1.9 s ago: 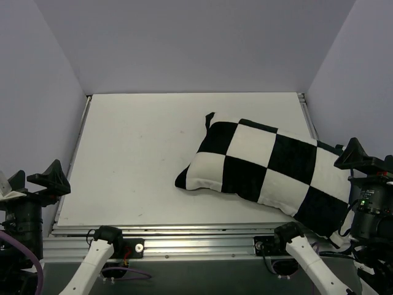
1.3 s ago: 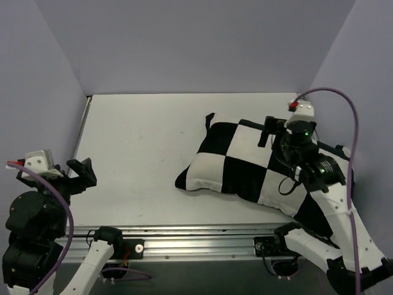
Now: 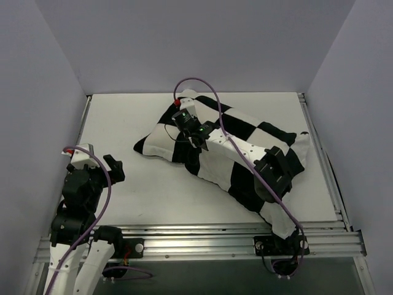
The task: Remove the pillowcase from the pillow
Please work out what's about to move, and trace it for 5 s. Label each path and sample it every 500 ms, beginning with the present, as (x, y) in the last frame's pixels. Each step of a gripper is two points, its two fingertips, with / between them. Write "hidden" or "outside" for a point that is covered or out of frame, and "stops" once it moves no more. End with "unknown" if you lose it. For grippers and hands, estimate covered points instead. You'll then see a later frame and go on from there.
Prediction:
checkered pillowcase: (225, 149) (224, 144) (223, 144) (222, 143) (191, 154) (177, 147) (190, 150) (196, 150) (191, 149) (200, 141) (201, 140)
robot's left gripper: (97, 167)/(120, 162) (97, 167)/(120, 162) (97, 167)/(120, 162) (97, 167)/(120, 162) (92, 165)/(116, 160) (93, 154)/(118, 151) (123, 162)/(142, 159) (146, 164)/(163, 158) (164, 132)/(179, 126) (137, 120)/(157, 116) (115, 166)/(136, 160)
robot's right gripper: (188, 133)/(188, 133) (180, 147)/(198, 135) (205, 166)/(218, 152) (213, 154)/(213, 154) (183, 137)/(183, 137) (204, 124)/(204, 124) (218, 126)/(233, 128) (230, 126)/(249, 127) (192, 174)/(207, 171) (172, 175)/(189, 165) (159, 175)/(174, 162)

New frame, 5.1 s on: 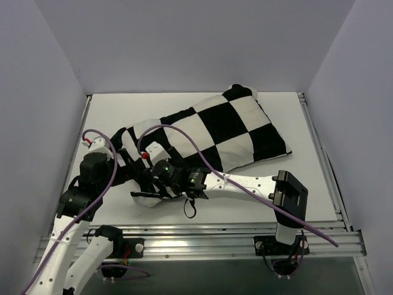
checkered pillowcase: (201, 140) (201, 140) (201, 140) (206, 134) stops
white pillow: hidden (209, 138) (209, 138) (212, 132) stops
robot's left gripper: (117, 172)/(138, 165) (132, 178)/(150, 171) (145, 172)/(148, 171) (142, 173)/(142, 173) (144, 163)/(154, 160) (173, 144)/(186, 143) (166, 150)/(166, 150) (150, 167)/(150, 167) (159, 171)/(159, 171) stops
robot's right gripper: (159, 174)/(173, 162) (166, 162)/(177, 155) (172, 157)/(176, 155) (204, 143)/(204, 143) (201, 147)/(201, 147) (199, 146)/(199, 146) (200, 147)/(200, 147) (207, 147)/(207, 147) (189, 151)/(199, 148) (165, 155)/(176, 149) (162, 166)/(181, 157)

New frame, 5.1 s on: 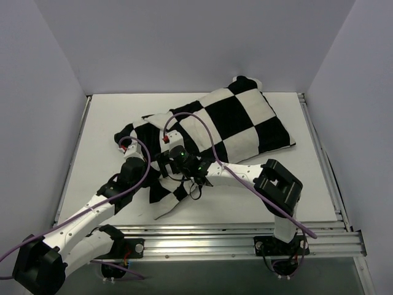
checkered pillowcase: (208, 133) (211, 132) (216, 127) (220, 125) (221, 125) (222, 131) (222, 131) (225, 131) (225, 131) (232, 129) (235, 128)
white pillow: (214, 131) (217, 129) (220, 126) (224, 125) (225, 125) (221, 132) (221, 132) (223, 132) (224, 132) (231, 129) (234, 128)
robot's left gripper: (160, 172)/(160, 172) (159, 173)/(159, 173) (162, 170)/(162, 170) (171, 173)/(171, 173) (174, 173)/(174, 173) (164, 178)/(165, 178) (139, 160)/(155, 153) (152, 139)/(166, 135) (157, 134)/(162, 133) (157, 136)/(162, 135) (160, 140)/(173, 137)
robot's right gripper: (162, 166)/(181, 157) (177, 151)/(177, 150) (188, 137)/(189, 137) (192, 132)/(193, 132) (193, 129)/(193, 129) (205, 170)/(205, 170) (181, 169)/(194, 159) (170, 158)/(186, 145) (160, 151)/(175, 138) (182, 143)/(188, 140) (186, 143)/(187, 142)

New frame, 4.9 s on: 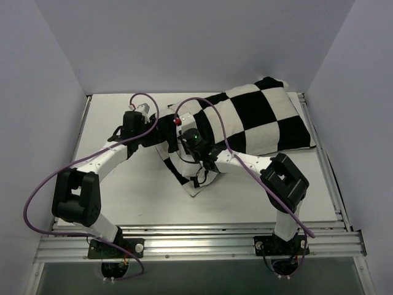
checkered pillowcase: (234, 128) (236, 131) (236, 136) (241, 138) (245, 138) (246, 139) (245, 139) (245, 139) (245, 139) (245, 138) (231, 137)
white pillow: (233, 128) (235, 130) (237, 135) (239, 137) (239, 142) (237, 144) (236, 144) (236, 144) (236, 144) (235, 144) (210, 149)
robot's left gripper: (159, 139)/(168, 136) (170, 141)/(183, 141) (175, 145)/(175, 145) (159, 159)/(159, 159) (173, 154)/(176, 152) (141, 153)/(158, 145) (181, 176)/(197, 174) (197, 177)/(213, 173) (199, 175)/(215, 172) (202, 176)/(210, 175) (176, 162)/(177, 162)
robot's right gripper: (187, 140)/(187, 140) (188, 152)/(189, 152) (191, 157)/(191, 156) (223, 154)/(224, 154) (215, 164)/(216, 164) (210, 163)/(223, 156) (225, 156)/(245, 153) (224, 165)/(243, 162) (220, 165)/(237, 162) (214, 169)/(229, 165) (228, 153)/(228, 153)

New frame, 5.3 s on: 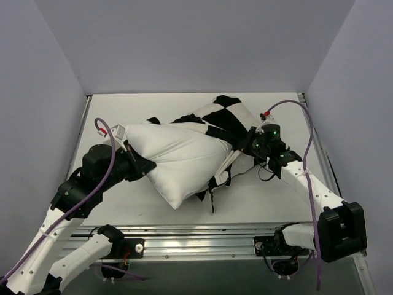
checkered pillowcase: (222, 136) (228, 138) (236, 135) (232, 128) (224, 123) (217, 124) (219, 126) (219, 126) (219, 126) (219, 126) (223, 135)
white pillow: (195, 152) (202, 154) (212, 142) (209, 138) (202, 142) (199, 154) (196, 154) (195, 155) (195, 156) (196, 157) (192, 162)
robot's left gripper: (151, 164)/(152, 164) (158, 189)/(159, 189) (175, 157)/(175, 157) (186, 145)/(186, 145) (165, 162)/(166, 162) (160, 198)/(167, 195) (149, 168)/(167, 167) (142, 156)/(162, 155) (152, 160)/(161, 160) (157, 160)/(157, 160) (155, 160)/(155, 160)
robot's right gripper: (237, 144)/(237, 144) (223, 154)/(234, 155) (218, 180)/(231, 176) (217, 183)/(227, 181) (239, 157)/(239, 157) (237, 156)/(243, 158) (236, 150)/(253, 149) (227, 156)/(242, 152) (204, 150)/(219, 141) (164, 145)/(178, 132) (177, 132)/(177, 132)

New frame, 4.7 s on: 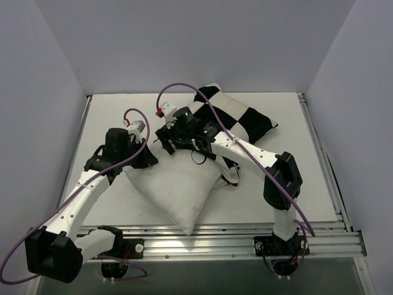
checkered pillowcase: (220, 126) (226, 143) (235, 148) (236, 148) (236, 148) (236, 148) (237, 145) (237, 141) (226, 127) (226, 125) (227, 133)
white pillow: (196, 157) (188, 166) (188, 168) (188, 166) (187, 166) (187, 165) (186, 160) (187, 157) (180, 158) (177, 166) (175, 175)
robot's left gripper: (157, 160)/(157, 160) (150, 161)/(150, 161) (137, 165)/(137, 165) (135, 151)/(155, 150) (185, 160)/(201, 178) (186, 167)/(202, 178) (192, 166)/(192, 166) (192, 158)/(193, 158) (174, 154)/(174, 155) (162, 157)/(162, 157) (168, 165)/(185, 173)
robot's right gripper: (164, 145)/(175, 135) (195, 122)/(195, 122) (225, 116)/(225, 116) (209, 113)/(223, 114) (228, 124)/(247, 123) (233, 159)/(252, 159) (214, 177)/(231, 174) (202, 175)/(217, 173) (233, 152)/(233, 152) (264, 134)/(264, 134) (267, 125)/(284, 136)

